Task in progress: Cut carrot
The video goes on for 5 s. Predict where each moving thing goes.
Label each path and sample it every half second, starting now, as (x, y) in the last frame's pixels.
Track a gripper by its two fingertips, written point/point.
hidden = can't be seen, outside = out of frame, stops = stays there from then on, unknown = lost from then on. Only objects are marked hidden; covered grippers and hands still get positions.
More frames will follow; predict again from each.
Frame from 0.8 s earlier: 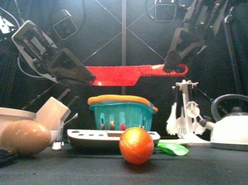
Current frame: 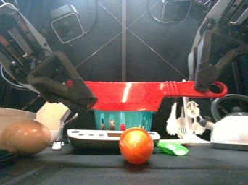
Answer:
red toy knife: (140, 95) (142, 109) (142, 118) (143, 127) (142, 131) (141, 103) (141, 98) (140, 100) (139, 100) (139, 99) (140, 93)
orange carrot tip half: (136, 146) (136, 146) (138, 146) (152, 148) (211, 155) (238, 159) hidden hidden hidden hidden hidden
brown toy egg: (26, 138) (26, 138) (24, 138) (22, 138) (17, 137) stops
left gripper: (96, 101)/(93, 105) (96, 119)/(92, 122) (97, 127)/(92, 130) (97, 137)/(93, 140) (97, 140)/(93, 143) (98, 108)/(93, 113) (98, 102)/(94, 107) (97, 105)/(93, 110) (96, 106)/(92, 111) (96, 105)/(92, 109) (98, 94)/(93, 100)
right gripper: (200, 91)/(195, 87) (206, 103)/(199, 98) (207, 113)/(200, 108) (208, 123)/(201, 118) (207, 126)/(199, 121) (203, 102)/(196, 98) (201, 100)/(194, 96) (199, 99)/(192, 95) (197, 99)/(190, 95) stops

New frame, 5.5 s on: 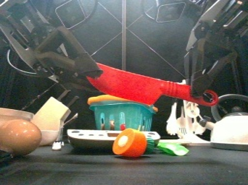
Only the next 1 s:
red toy knife: (144, 85) (148, 92) (156, 96)
left gripper: (102, 72)/(93, 87) (90, 75)/(89, 87) (86, 80)/(89, 90)
right gripper: (195, 97)/(189, 93) (197, 97)/(191, 93) (205, 98)/(198, 94)

